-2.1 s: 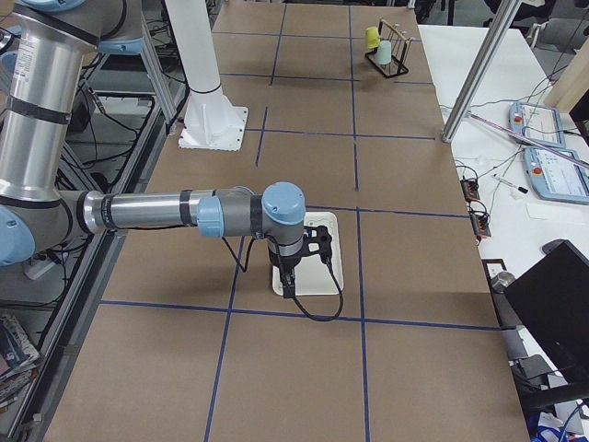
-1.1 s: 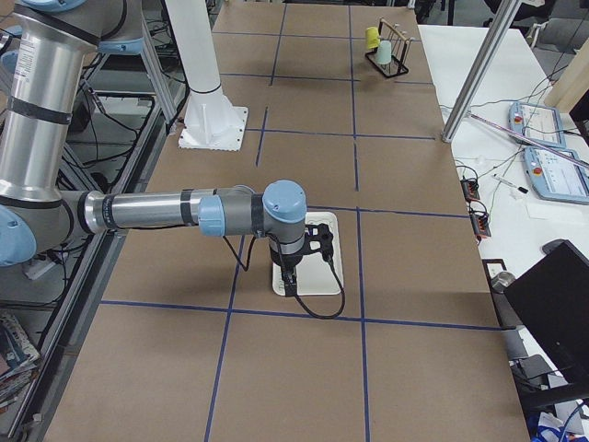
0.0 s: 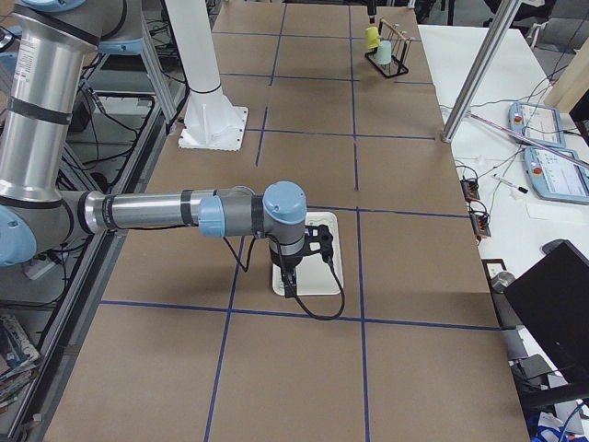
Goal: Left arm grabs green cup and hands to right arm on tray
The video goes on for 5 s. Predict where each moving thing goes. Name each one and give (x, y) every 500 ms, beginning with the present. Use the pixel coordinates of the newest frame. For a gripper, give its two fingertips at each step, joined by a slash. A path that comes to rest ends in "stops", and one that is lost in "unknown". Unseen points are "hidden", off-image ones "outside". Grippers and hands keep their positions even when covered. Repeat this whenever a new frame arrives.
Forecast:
pale green cup: (384, 52) (384, 52) (384, 52) (384, 52) (384, 52) (385, 51) (383, 45) (380, 38) (377, 31) (367, 37) (354, 49)
robot's left gripper: (373, 18)/(371, 26) (389, 32)/(388, 42) (389, 43)/(388, 53) (386, 47)/(385, 57) (385, 47)/(385, 57) (386, 48)/(386, 56) (390, 41)/(390, 48) (388, 22)/(389, 27) (379, 19)/(381, 23) (370, 35)/(375, 37) (359, 55)/(364, 54)
robot's right gripper: (286, 262)/(290, 293) (286, 263)/(290, 293) (286, 263)/(290, 294) (286, 263)/(290, 294) (286, 263)/(290, 294) (286, 263)/(290, 294) (286, 263)/(290, 294) (287, 262)/(291, 293) (298, 249)/(303, 279) (322, 204)/(323, 232) (328, 144)/(328, 169)

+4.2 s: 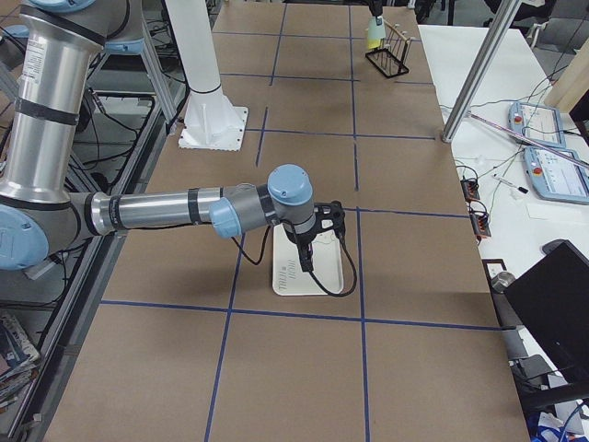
pale green cup: (375, 29) (363, 41) (350, 53) (337, 65) (325, 61) (313, 56) (302, 52) (299, 52) stops
robot's left gripper: (376, 25)/(379, 28) (367, 40)/(372, 41) (352, 62)/(358, 60) (337, 67)/(343, 60) (320, 64)/(324, 54) (308, 59)/(312, 47) (304, 56)/(308, 43) (299, 58)/(304, 45) (294, 59)/(299, 46) stops
robot's right gripper: (306, 236)/(309, 266) (328, 188)/(328, 215) (323, 124)/(323, 149) (298, 85)/(299, 109) (282, 63)/(285, 87) (286, 48)/(288, 72) (292, 41)/(293, 65) (294, 35)/(295, 59) (295, 33)/(296, 57) (296, 35)/(296, 57) (298, 42)/(297, 52)

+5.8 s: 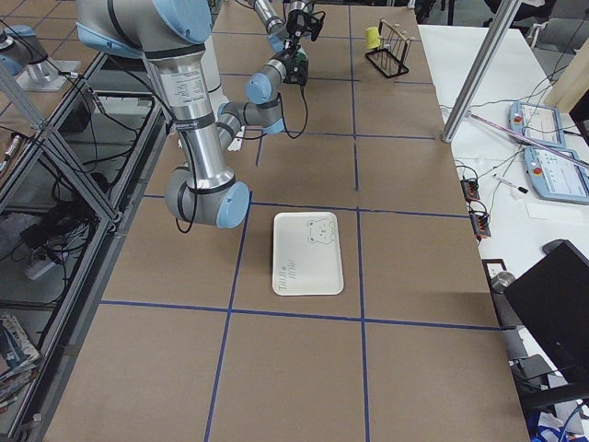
pale green cup: (298, 58) (304, 70) (309, 82) (313, 105) (316, 137) (319, 170) (319, 196) (318, 221) (317, 245) (318, 248) (319, 249)
robot's left gripper: (289, 61)/(296, 44) (306, 58)/(314, 41) (333, 67)/(342, 54) (344, 74)/(350, 74) (348, 51)/(348, 61) (344, 16)/(339, 27) outside outside stops
robot's right gripper: (298, 47)/(298, 49) (298, 49)/(298, 50) (306, 63)/(305, 65) (323, 98)/(323, 100) (325, 131)/(325, 133) (321, 163)/(322, 164) (314, 195)/(315, 196) (315, 215)/(316, 216) (317, 233)/(317, 234) (315, 237)/(316, 242) (310, 224)/(314, 243)

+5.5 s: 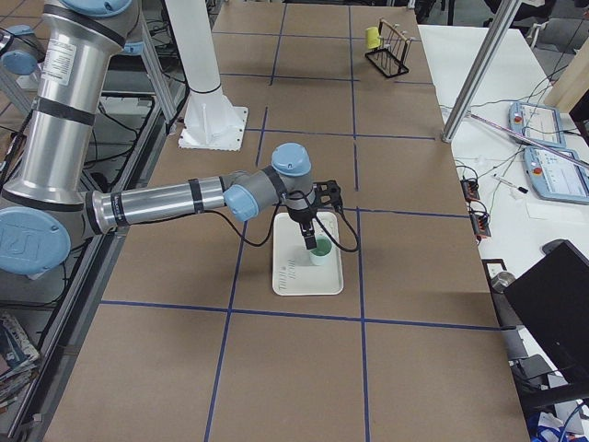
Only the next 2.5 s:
robot's right gripper: (305, 222)/(311, 247) (288, 243)/(293, 271) (280, 255)/(283, 285) stops

